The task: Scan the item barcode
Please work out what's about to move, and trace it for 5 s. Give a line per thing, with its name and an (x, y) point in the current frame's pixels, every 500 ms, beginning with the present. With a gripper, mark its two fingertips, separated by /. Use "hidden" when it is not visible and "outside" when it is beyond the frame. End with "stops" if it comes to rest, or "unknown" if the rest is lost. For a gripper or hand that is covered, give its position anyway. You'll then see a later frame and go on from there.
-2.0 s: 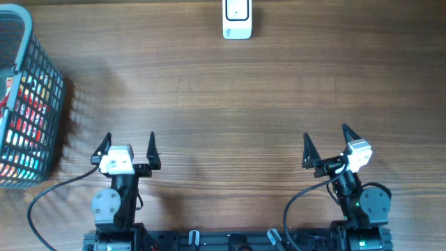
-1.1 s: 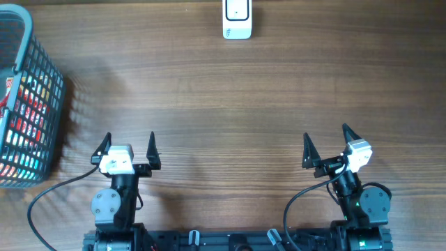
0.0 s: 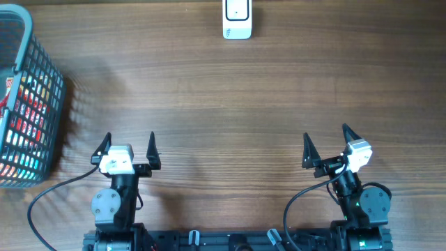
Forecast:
red candy bag: (21, 114) (21, 114) (21, 114) (21, 114) (21, 114) (21, 114) (21, 114) (21, 114) (21, 114) (19, 117) (12, 106)
robot's left gripper: (112, 134)/(150, 133) (152, 130)/(183, 148) (144, 131)/(178, 165) (115, 78)/(156, 87) (9, 28)/outside outside outside outside/(8, 97) (5, 136)/(22, 105) (19, 129)/(26, 117) (19, 117)/(19, 117)

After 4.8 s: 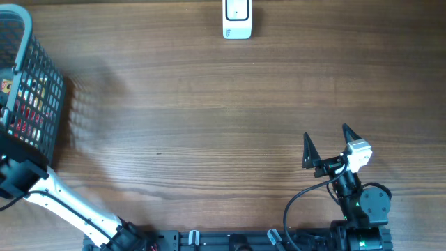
red candy bag: (17, 119) (6, 86) (36, 97) (89, 135) (109, 149) (109, 149) (109, 150) (114, 145) (140, 124) (156, 112) (156, 112)
robot's left gripper: (21, 119)/(21, 119) outside outside (87, 49)/(87, 48) (90, 110)/(114, 95) (100, 143)/(127, 121) (103, 150)/(126, 126) (115, 145)/(115, 145) (144, 113)/(144, 113) (169, 105)/(176, 102) (122, 119)/(143, 104)

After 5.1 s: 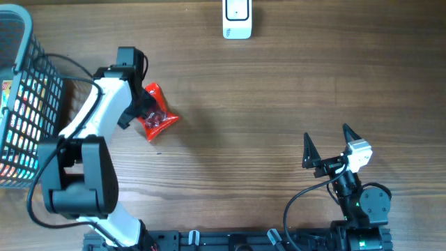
red candy bag: (156, 112) (163, 107) (174, 105) stops
robot's left gripper: (126, 121)/(143, 107) (151, 109)/(170, 96) (160, 101)/(179, 90) (168, 131)/(173, 128) (106, 90)/(135, 75) outside outside outside/(15, 86) (5, 116)/(34, 95) (19, 118)/(47, 101) (18, 117)/(29, 111)

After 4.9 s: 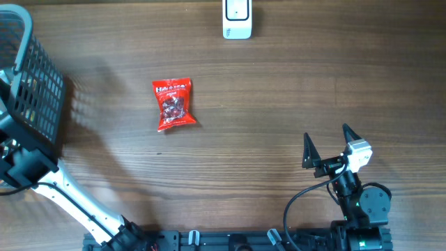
cream printed snack bag: (19, 112) (16, 110) (15, 110) (15, 110) (15, 110) (15, 110) (15, 110) (14, 110) (13, 110) (10, 110) (5, 110)
robot's left gripper: (14, 119)/(35, 108) (25, 112)/(25, 112) (11, 117)/(43, 101) (21, 111)/(22, 111) outside outside outside/(11, 69) (0, 105)/(31, 86) outside/(28, 97) outside/(23, 102) (4, 113)/(19, 105)

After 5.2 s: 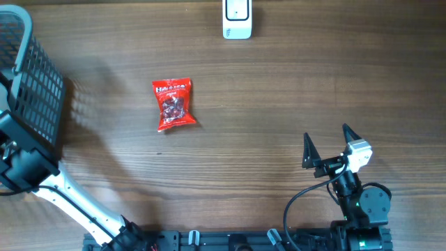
cream printed snack bag: (3, 110) (1, 110) hidden (37, 43) (155, 64) (211, 79) (220, 86) stops
robot's left gripper: (11, 109)/(11, 109) (9, 110)/(9, 110) outside (43, 10)/(43, 10) (195, 52)/(195, 52) (212, 72)/(228, 69) (160, 44)/(194, 34) outside/(18, 41) outside outside/(9, 127) outside/(12, 139)

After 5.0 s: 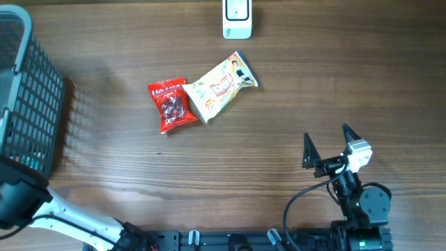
small orange packet: hidden hidden hidden hidden hidden (78, 63) (100, 78) (123, 92) (137, 101) stops
robot's left gripper: outside/(12, 139) (4, 176)/(18, 144) (9, 161)/(10, 160) (6, 140)/(6, 140) outside (99, 59)/(99, 59) (121, 90)/(141, 74) (22, 74)/(49, 39) outside (1, 169)/(14, 135) (20, 176)/(36, 145)

